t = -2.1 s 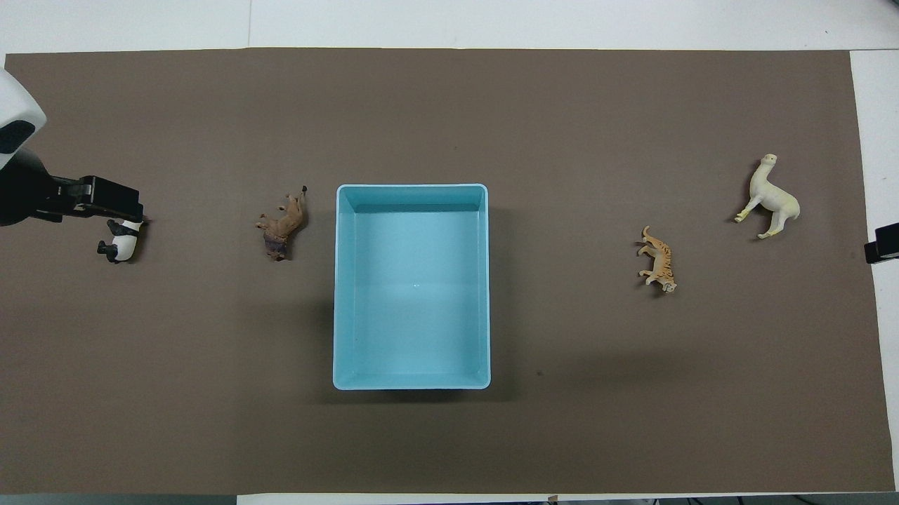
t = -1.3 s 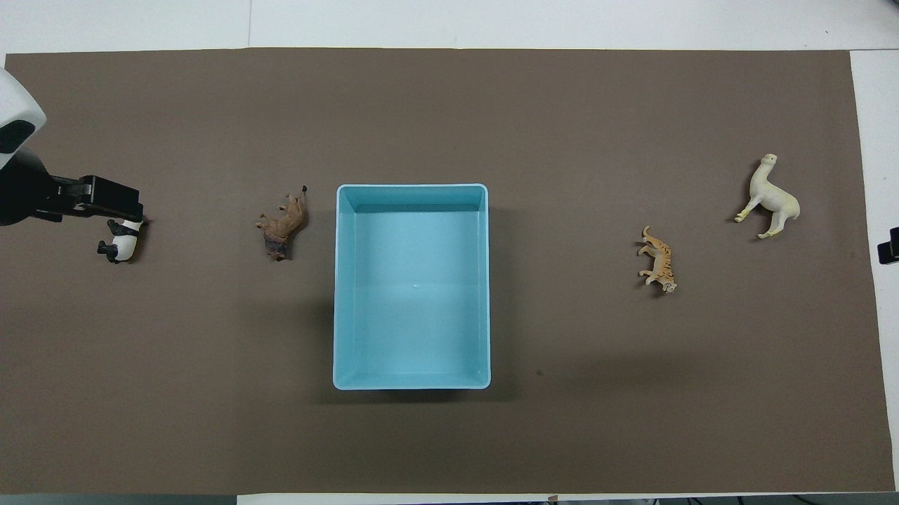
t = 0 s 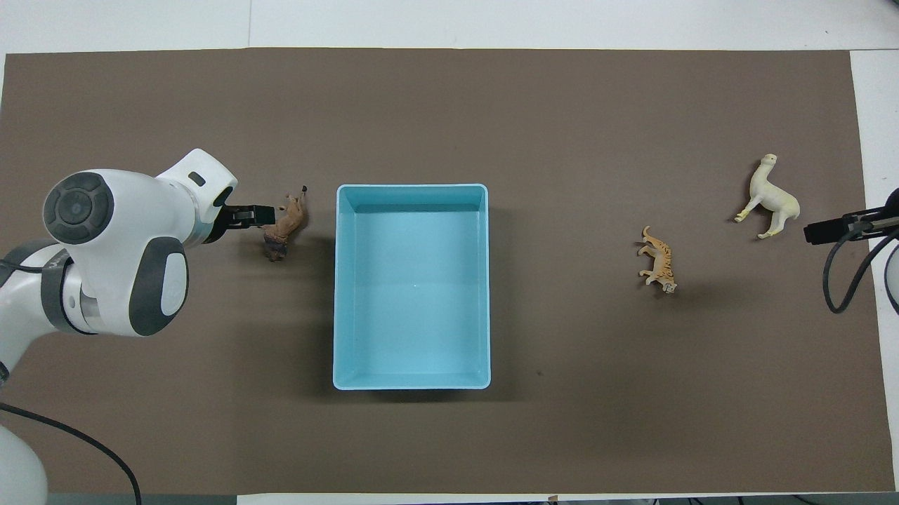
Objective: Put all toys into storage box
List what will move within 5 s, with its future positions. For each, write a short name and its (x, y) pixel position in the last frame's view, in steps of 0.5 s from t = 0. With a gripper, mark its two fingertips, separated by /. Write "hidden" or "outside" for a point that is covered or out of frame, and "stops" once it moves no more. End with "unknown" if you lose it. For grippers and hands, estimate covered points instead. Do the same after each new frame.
brown toy lion: (282, 229) (282, 229) (282, 229) (282, 228) (271, 215) (279, 199) (353, 219) (416, 285) (416, 285) (416, 285) hidden
cream toy llama: (771, 199) (771, 199) (771, 199) (771, 199) (768, 196) (769, 189) (783, 174) (797, 157) (679, 156) (446, 223) hidden
robot's left gripper: (264, 214)/(213, 218) (284, 233)/(235, 235) (294, 240)/(253, 241) (286, 238)/(264, 239) (278, 231)/(254, 232) (285, 211)/(259, 218) (413, 254)/(385, 264) (344, 234)/(285, 256) (150, 214)/(89, 217) (122, 239)/(65, 230) (118, 242)/(63, 236)
robot's right gripper: (877, 221)/(812, 233) (842, 201)/(791, 224) (811, 197)/(768, 222) (801, 196)/(770, 217) (791, 195)/(770, 212) (793, 183)/(772, 201) (836, 168)/(811, 186) (823, 165)/(790, 179) (581, 211)/(545, 216) (448, 252)/(418, 257) (443, 259)/(392, 263)

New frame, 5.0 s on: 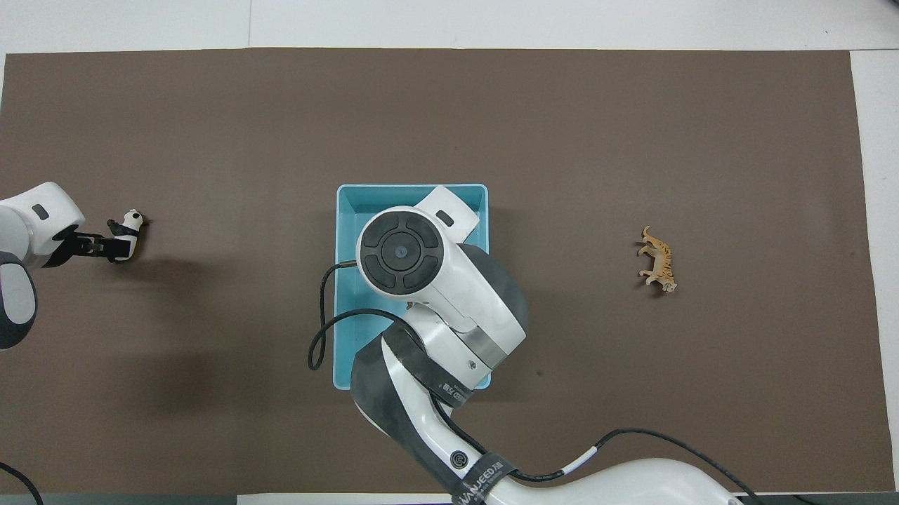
black and white toy panda: (124, 238) (124, 238) (124, 238) (125, 238) (155, 223) (198, 205) hidden (384, 314) stops
orange toy tiger: (659, 262) (659, 262) hidden (659, 262) (659, 262) (659, 262) (659, 262) (662, 252) (629, 225) hidden hidden
robot's left gripper: (120, 244)/(65, 238) (134, 255)/(82, 250) (139, 255)/(90, 250) (134, 253)/(106, 250) (129, 239)/(100, 237) (259, 230)/(225, 237) (404, 264)/(371, 276) (388, 254)/(332, 276) (176, 231)/(101, 244) (158, 234)/(82, 241) (157, 239)/(82, 246)
robot's right gripper: (446, 258)/(391, 261) (547, 196)/(485, 193) (673, 171)/(615, 172) (697, 215)/(645, 218) (690, 245)/(641, 251) (688, 251)/(640, 257) (678, 255)/(648, 260) (671, 246)/(652, 250) (609, 204)/(586, 206) (453, 260)/(431, 263) (447, 280)/(402, 278)

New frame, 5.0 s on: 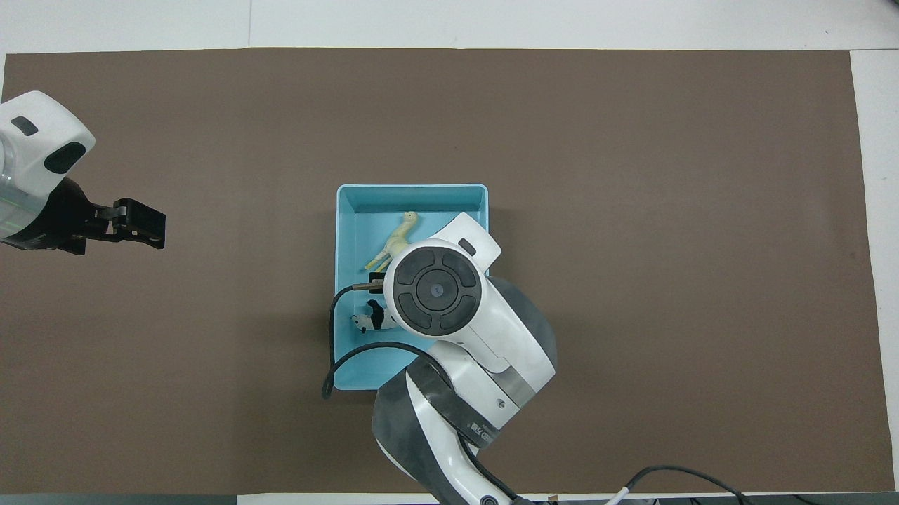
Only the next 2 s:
robot's right gripper: (446, 280)/(403, 280) (530, 211)/(470, 201) (723, 151)/(660, 141) (881, 202)/(807, 197) outside/(879, 227)

